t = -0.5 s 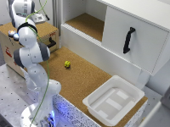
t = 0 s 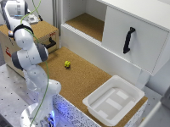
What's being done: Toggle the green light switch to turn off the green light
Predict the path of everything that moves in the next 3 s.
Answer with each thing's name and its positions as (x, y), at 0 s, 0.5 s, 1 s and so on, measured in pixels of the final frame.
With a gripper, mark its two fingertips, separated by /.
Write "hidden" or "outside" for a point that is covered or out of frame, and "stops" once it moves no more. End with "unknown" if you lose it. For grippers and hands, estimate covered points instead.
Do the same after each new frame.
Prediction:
robot gripper: (21, 34)/(22, 34) (22, 36)/(23, 36) (22, 38)/(23, 38) (23, 40)/(24, 39) (22, 39)/(23, 38) (22, 38)/(23, 38) (22, 38)/(23, 37)

